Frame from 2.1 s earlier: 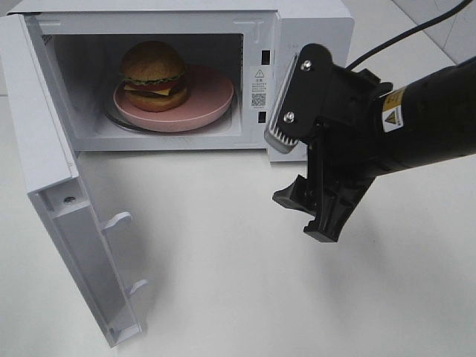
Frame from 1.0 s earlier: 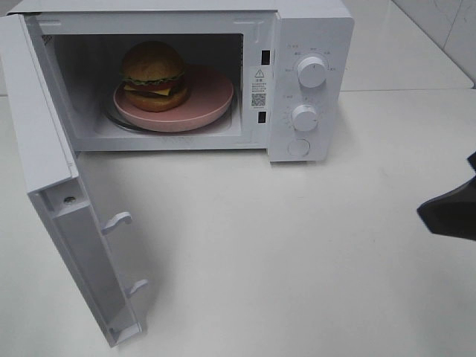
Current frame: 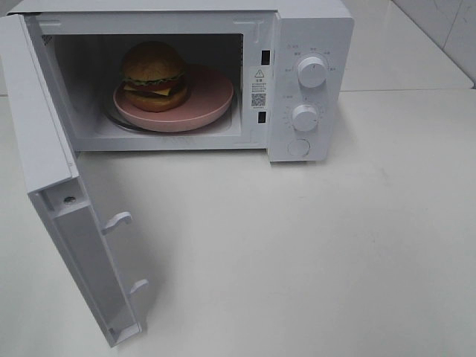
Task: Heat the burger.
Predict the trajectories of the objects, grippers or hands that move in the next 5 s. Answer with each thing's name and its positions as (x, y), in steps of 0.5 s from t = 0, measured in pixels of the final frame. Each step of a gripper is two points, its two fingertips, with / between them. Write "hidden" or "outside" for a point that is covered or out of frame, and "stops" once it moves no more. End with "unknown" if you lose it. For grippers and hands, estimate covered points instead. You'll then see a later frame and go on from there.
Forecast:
white microwave door: (61, 176) (61, 176) (61, 176) (61, 176) (61, 176) (61, 176) (61, 176) (61, 176) (61, 176) (67, 174) (120, 139)
left gripper: outside outside outside outside outside outside outside outside outside (12, 135)/(16, 174) (78, 112)/(83, 150)

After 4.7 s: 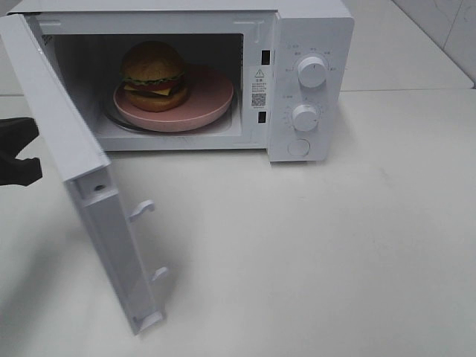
white microwave door: (80, 171) (146, 118) (149, 94) stops
left gripper: (35, 126)/(39, 168) (106, 103)/(112, 138) (168, 88)/(182, 119) (208, 76)/(224, 108) (248, 64)/(266, 97) (227, 79)/(248, 106) (222, 162)/(228, 190) outside outside outside outside

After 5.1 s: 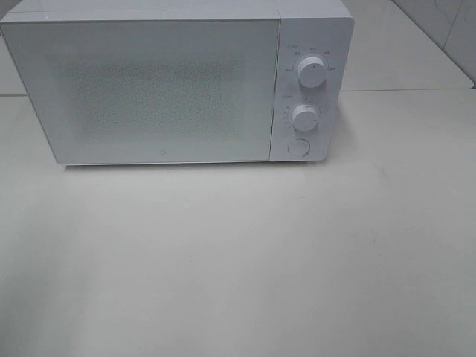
right gripper: outside outside outside outside outside outside outside outside (425, 115)/(444, 78) (394, 118)/(427, 99) (347, 120)/(400, 127)

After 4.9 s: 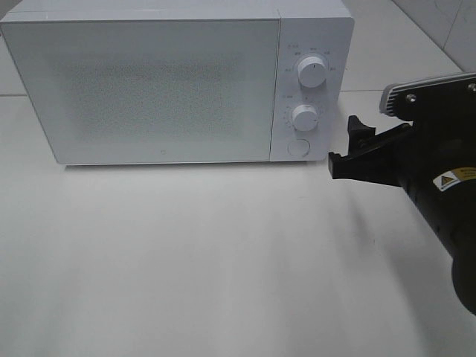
right gripper: (353, 120)/(405, 128) (327, 117)/(377, 123) (300, 113)/(350, 118) (284, 113)/(334, 116) (276, 116)/(327, 116) (276, 114)/(325, 116) (285, 114)/(319, 116) (290, 112)/(318, 118) (296, 108)/(315, 124) (300, 107)/(310, 127) (304, 105)/(305, 129)

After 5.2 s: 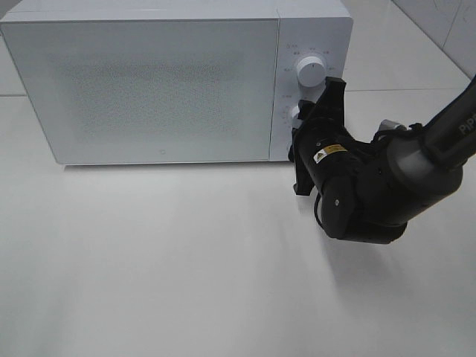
right gripper: (306, 105)/(303, 130) (297, 97)/(295, 138) (285, 97)/(284, 160) (253, 123)/(286, 167) (262, 171)/(266, 129) (299, 186)/(310, 149) (353, 180)/(382, 131) (461, 202)/(456, 181) outside outside outside

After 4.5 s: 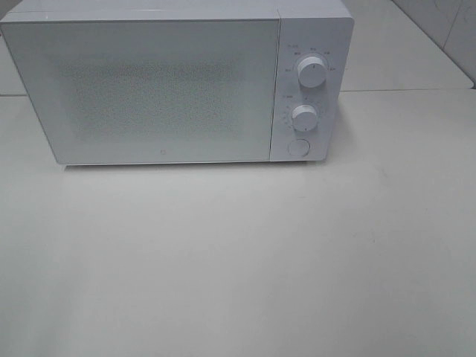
right gripper: outside outside outside outside outside (451, 92)/(456, 73) (424, 135)/(429, 98) (385, 146)/(393, 113) (346, 157)/(358, 129) (327, 163)/(341, 146) (339, 163)/(350, 166)

